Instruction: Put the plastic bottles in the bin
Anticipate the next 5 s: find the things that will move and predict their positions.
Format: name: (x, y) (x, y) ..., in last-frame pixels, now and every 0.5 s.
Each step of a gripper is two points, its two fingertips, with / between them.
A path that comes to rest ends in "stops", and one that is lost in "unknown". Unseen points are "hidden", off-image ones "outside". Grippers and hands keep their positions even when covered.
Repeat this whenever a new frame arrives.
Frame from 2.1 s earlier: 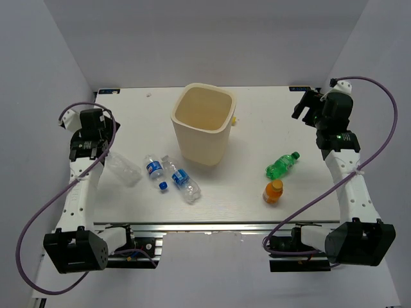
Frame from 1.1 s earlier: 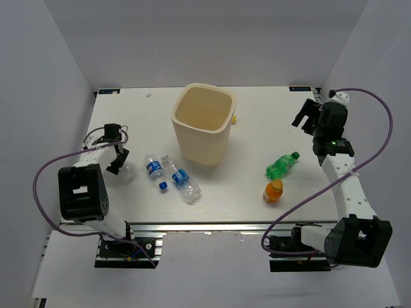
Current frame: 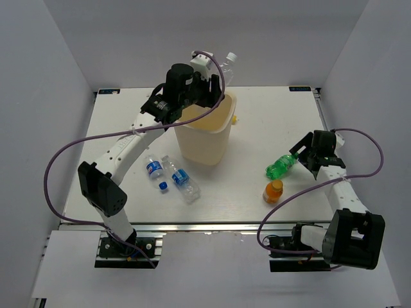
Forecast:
green bottle: (282, 166) (282, 166) (277, 148) (269, 101) (229, 99) (217, 127) hidden hidden hidden hidden hidden
small bottle with blue cap: (155, 172) (155, 172) (155, 172) (155, 172) (155, 172) (155, 172) (149, 168) (161, 132) (193, 84) hidden hidden
robot's left gripper: (210, 91)/(224, 96) (203, 95)/(223, 101) (171, 81)/(194, 80) (121, 138)/(136, 123) (130, 162)/(145, 147) (141, 173)/(155, 159) (146, 175)/(155, 167) (134, 113)/(143, 104) (189, 74)/(202, 72) (183, 77)/(205, 75) (125, 103)/(142, 91)
robot's right gripper: (294, 151)/(309, 165) (288, 148)/(301, 162) (285, 154)/(293, 164) (275, 90)/(287, 93) (204, 74)/(216, 65) (213, 82)/(234, 75) (280, 112)/(299, 120) (282, 125)/(301, 133) (262, 103)/(279, 103) (243, 93)/(254, 91) (218, 103)/(229, 99)

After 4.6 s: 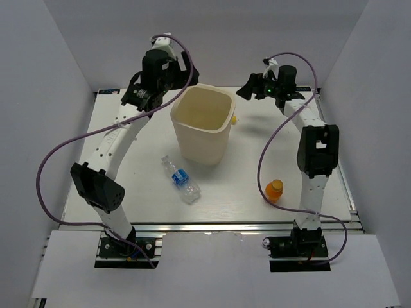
clear bottle with yellow cap: (223, 118) (223, 118) (223, 119) (228, 94) (232, 69) (213, 123) hidden hidden hidden hidden hidden
blue-labelled bottle with white cap: (182, 180) (182, 180) (182, 180) (182, 180) (182, 180) (182, 180) (180, 179) (153, 139) (177, 99) (203, 102) (208, 106)
robot's left gripper: (174, 76)/(196, 72) (121, 113)/(137, 100) (132, 135)/(144, 120) (134, 149)/(146, 134) (143, 155)/(156, 142) (154, 164)/(169, 152) (165, 170)/(176, 162) (133, 137)/(140, 130) (146, 63)/(154, 57) (176, 73)/(198, 67) (115, 94)/(135, 81)
robot's right gripper: (236, 92)/(248, 90) (217, 109)/(228, 105) (220, 116)/(227, 114) (233, 110)/(239, 108) (225, 76)/(234, 70) (211, 98)/(227, 85) (263, 103)/(284, 103) (284, 116)/(305, 122) (286, 127)/(307, 133) (265, 162)/(287, 162) (263, 187)/(285, 189)

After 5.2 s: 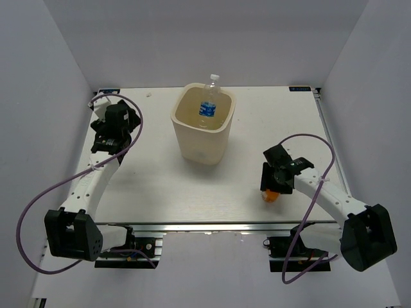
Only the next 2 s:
blue-labelled bottle with white cap: (208, 105) (209, 106) (212, 107) (217, 110) (217, 110)
orange juice bottle: (272, 191) (259, 134) (218, 92) (193, 123) (193, 123)
robot's left gripper: (113, 129)/(130, 115) (106, 130)/(123, 114) (112, 127)/(129, 113) (109, 125)/(126, 110) (96, 133)/(112, 117)
robot's right gripper: (264, 190)/(279, 192) (256, 126)/(273, 126) (197, 91)/(214, 84) (218, 76)/(239, 70) (288, 125)/(310, 131)

